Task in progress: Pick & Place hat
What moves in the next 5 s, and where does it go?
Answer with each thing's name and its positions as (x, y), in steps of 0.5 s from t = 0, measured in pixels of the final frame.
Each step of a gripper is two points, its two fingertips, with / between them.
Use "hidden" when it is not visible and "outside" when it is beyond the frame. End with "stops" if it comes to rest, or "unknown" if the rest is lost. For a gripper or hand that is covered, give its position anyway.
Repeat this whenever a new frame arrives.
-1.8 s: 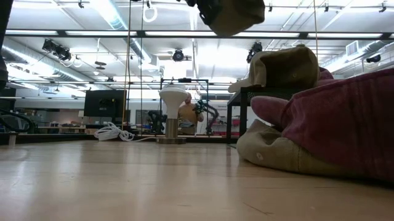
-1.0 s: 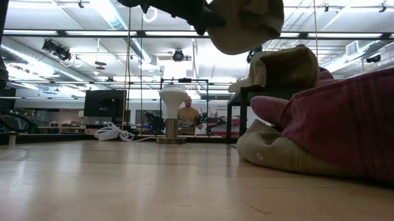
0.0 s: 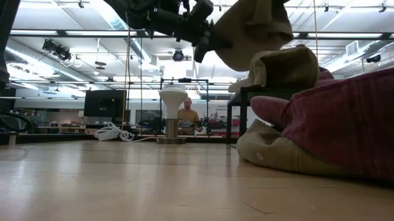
tan baseball cap: (255, 31) (266, 34) (267, 36) (262, 36) (259, 37) (260, 44) (260, 50) (259, 51) (260, 54) (262, 59) (266, 62)
tan baseball cap: (280, 69) (280, 69) (280, 69) (280, 69) (280, 69) (280, 69) (279, 68) (278, 68) (277, 70) (274, 76) (274, 78)
left gripper: (233, 45)/(232, 43) (234, 49)/(232, 40) (233, 51)/(231, 40) (232, 52)/(228, 41) (231, 53)/(227, 43) (231, 55)/(227, 45) (232, 54)/(228, 47) (232, 59)/(229, 54) (234, 66)/(232, 62) (237, 75)/(236, 71) (239, 78)/(237, 75)
right gripper: (272, 2)/(276, 2) (276, 2)/(280, 2) (274, 1)/(278, 1) (269, 0)/(273, 1) (264, 1)/(269, 2) (264, 7)/(269, 9) (266, 14)/(271, 17) (264, 16)/(269, 19) (265, 22)/(270, 25) (270, 35)/(274, 38) (269, 28)/(273, 29)

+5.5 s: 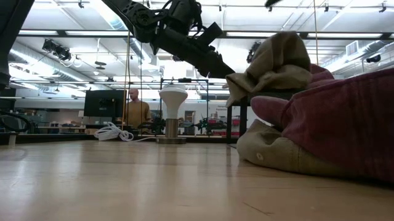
tan baseball cap: (271, 64) (270, 65) (270, 65) (268, 66) (262, 70) (263, 65) (264, 63) (264, 63) stops
tan baseball cap: (274, 79) (274, 79) (274, 79) (273, 79) (266, 80) (269, 76) (270, 74) stops
left gripper: (239, 78)/(238, 76) (240, 78)/(238, 76) (240, 78)/(238, 76) (240, 78)/(238, 76) (239, 78)/(238, 76) (239, 80)/(238, 76) (241, 79)/(239, 75) (244, 77)/(242, 73) (247, 75)/(245, 71) (251, 73)/(248, 70) (244, 76)/(242, 73)
right gripper: (265, 6)/(268, 7) outside (278, 35)/(291, 40) (272, 55)/(269, 70) (270, 61)/(272, 81) (276, 43)/(279, 52) (279, 33)/(281, 41) (279, 29)/(281, 41) (280, 25)/(281, 42) (266, 29)/(276, 48) (269, 34)/(276, 47)

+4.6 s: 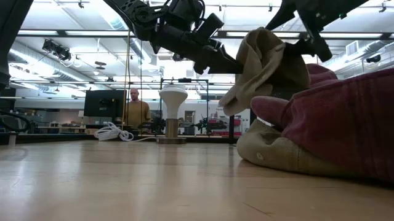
tan baseball cap: (265, 68) (267, 64) (273, 58) (279, 56) (278, 61) (277, 64) (276, 64) (276, 64) (275, 64) (274, 64) (270, 67)
tan baseball cap: (271, 76) (272, 72) (276, 68) (280, 67) (280, 70) (280, 71) (279, 71) (279, 71) (278, 71) (277, 71) (274, 72)
left gripper: (251, 72)/(249, 69) (243, 77)/(241, 74) (238, 75)/(237, 72) (239, 67)/(240, 65) (240, 66)/(241, 63) (240, 66)/(241, 63) (237, 53)/(239, 49) (235, 39)/(237, 35) (232, 26)/(235, 21) (246, 61)/(261, 53) (260, 101)/(275, 88)
right gripper: (263, 30)/(276, 49) (270, 35)/(277, 46) (276, 37)/(278, 43) (279, 38)/(283, 42) (287, 43)/(289, 47) (288, 49)/(291, 54) outside outside outside outside outside

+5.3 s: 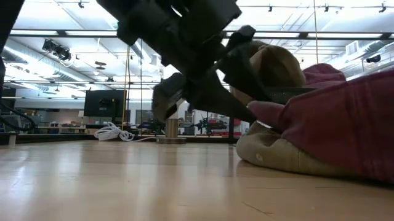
tan baseball cap: (266, 71) (263, 72) (260, 72) (258, 73) (257, 73) (257, 73) (256, 74) (256, 74) (254, 74) (212, 104) (185, 125)
tan baseball cap: (270, 74) (267, 75) (265, 75) (263, 75) (262, 75) (262, 75) (262, 75) (261, 75) (260, 76) (219, 106) (192, 126)
maroon baseball cap: (336, 125) (320, 96) (305, 66) (233, 3) (215, 1) (219, 3) (215, 2) hidden (243, 2) (278, 4) (304, 8)
tan baseball cap: (317, 149) (321, 144) (325, 140) (315, 143) stops
left gripper: (261, 122)/(273, 103) (255, 94)/(262, 82) (249, 66)/(251, 61) outside outside outside outside outside outside outside outside

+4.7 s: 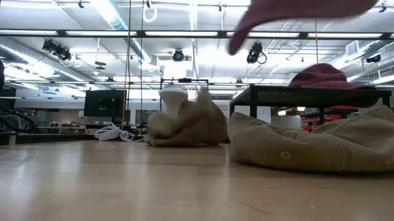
maroon baseball cap: (302, 5) (306, 10) (310, 15) (296, 25) (251, 24) (210, 28) (195, 32) (205, 29) (207, 25) (211, 23) (223, 21)
left gripper: outside outside outside outside outside outside (193, 3)/(196, 1) (201, 2)/(203, 0) (205, 1)/(208, 0) (209, 1)/(211, 0) (211, 1)/(213, 0)
right gripper: outside outside outside outside outside outside (223, 9)/(225, 6) (229, 11)/(231, 8) (220, 11)/(222, 8) (212, 9)/(214, 6) (216, 4)/(218, 1)

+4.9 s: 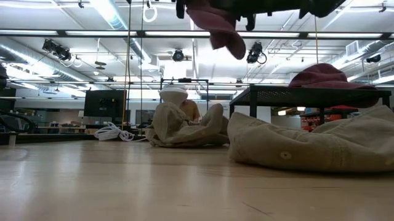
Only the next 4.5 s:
maroon baseball cap: (215, 23) (252, 14) (292, 19) (316, 24) (339, 30) (336, 47) (334, 63) (336, 69) stops
right gripper: (208, 5)/(210, 2) (246, 0)/(249, 0) (279, 2)/(282, 1) (297, 10)/(300, 6) (320, 18)/(322, 14) (318, 35)/(320, 30) (316, 49)/(318, 44) (313, 54)/(313, 48) (311, 46)/(306, 38) (319, 37)/(305, 33)

